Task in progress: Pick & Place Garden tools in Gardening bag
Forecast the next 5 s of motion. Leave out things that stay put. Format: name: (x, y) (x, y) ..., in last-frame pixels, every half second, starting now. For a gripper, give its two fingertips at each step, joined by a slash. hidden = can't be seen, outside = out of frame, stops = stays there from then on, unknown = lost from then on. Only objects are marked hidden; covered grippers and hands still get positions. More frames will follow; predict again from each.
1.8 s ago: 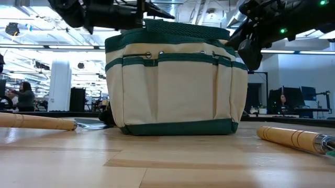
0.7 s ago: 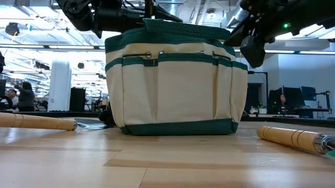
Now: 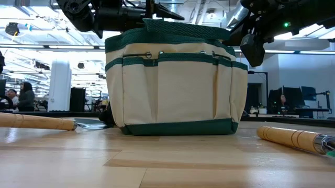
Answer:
wide trowel with wooden handle: (189, 31) (189, 31) (189, 31) (189, 22) (188, 7) hidden hidden hidden (167, 29) (175, 58) (180, 49)
robot's left gripper: (182, 28)/(184, 18) (187, 30)/(188, 24) (189, 24)/(189, 23) (187, 14)/(187, 14) outside outside outside outside (162, 7)/(162, 7) (172, 25)/(172, 25) (181, 15)/(181, 10)
robot's right gripper: (223, 41)/(224, 38) (223, 41)/(224, 38) (223, 41)/(225, 38) (230, 44)/(234, 38) (232, 31)/(232, 31) (221, 56)/(221, 56) (221, 67)/(221, 67) (230, 80)/(230, 80) stops

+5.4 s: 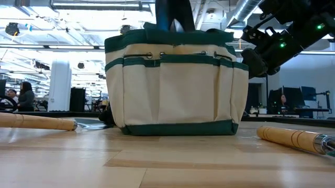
robot's left gripper: outside outside outside (99, 33)/(99, 33) (98, 40)/(98, 40) (98, 40)/(98, 40) (97, 40)/(97, 40) (96, 40)/(96, 40) (96, 40)/(96, 40) (96, 40)/(96, 40) (93, 52)/(93, 52)
robot's right gripper: (231, 82)/(231, 82) (231, 82)/(231, 82) (232, 81)/(232, 81) (229, 70)/(229, 70) (251, 67)/(251, 67) (262, 75)/(262, 75) (302, 113)/(307, 115) (280, 116)/(305, 124) (287, 118)/(303, 123) (286, 113)/(301, 119) (294, 144)/(309, 147)

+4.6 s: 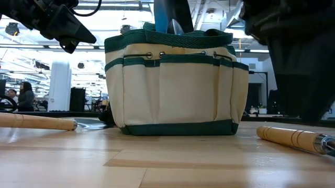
narrow trowel with wooden handle: (328, 145) (327, 145) (327, 145) (329, 113) (331, 73) (333, 29) (295, 20) hidden (210, 0) (206, 3) (203, 8)
robot's left gripper: (96, 40)/(96, 40) (93, 52)/(93, 52) (93, 51)/(93, 51) (93, 41)/(93, 41) (93, 15)/(93, 15) outside outside outside outside outside (173, 7)/outside
robot's right gripper: (285, 120)/(301, 126) (296, 145)/(311, 148) (298, 147)/(304, 148) (299, 125)/(304, 127) (286, 32)/(290, 37) (315, 24)/(317, 27) (301, 38)/(302, 38) outside outside (199, 4)/(199, 2) (197, 6)/(197, 5)

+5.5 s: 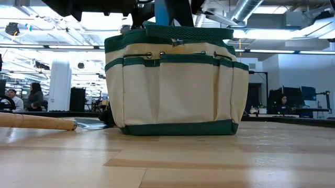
narrow trowel with wooden handle: (200, 12) (198, 13) (195, 14) (193, 13) (192, 12) (191, 10) hidden hidden hidden hidden hidden
robot's left gripper: (173, 5)/outside outside (172, 0)/outside outside outside outside outside outside outside outside outside
robot's right gripper: (193, 11)/(193, 10) (190, 14)/(191, 13) (186, 11)/(188, 11) (185, 11)/(186, 10) (185, 13)/(187, 12) outside outside outside outside outside outside

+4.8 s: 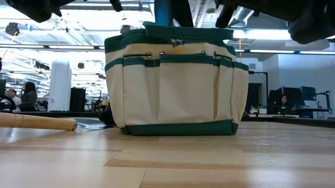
narrow trowel with wooden handle: hidden hidden hidden hidden hidden hidden (260, 0) (253, 8) (249, 21) (246, 36) (234, 51)
robot's right gripper: outside outside outside outside outside outside outside outside outside (242, 13)/(242, 13) (229, 31)/(229, 31)

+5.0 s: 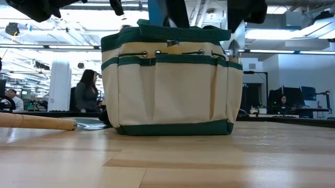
wide trowel with wooden handle: (173, 44) (166, 43) (164, 43) (164, 43) (164, 43) (164, 43) (164, 43) (171, 45) (196, 53) (197, 54) (198, 56)
narrow trowel with wooden handle: (234, 51) (231, 55) (230, 57) (231, 57) (231, 57) (231, 57) (231, 57) (230, 57) hidden hidden hidden
robot's left gripper: outside outside outside outside outside (123, 37)/(123, 37) (112, 59)/(112, 59) (126, 76)/(126, 76) (156, 58)/(156, 58) (160, 60)/(160, 60) (149, 58)/(149, 58)
robot's right gripper: (229, 31)/(229, 31) (226, 29)/(226, 29) (227, 24)/(228, 32) outside outside outside (218, 72)/(218, 72) (205, 89)/(205, 89) (216, 98)/(216, 98) (222, 86)/(222, 86) (219, 54)/(219, 54)

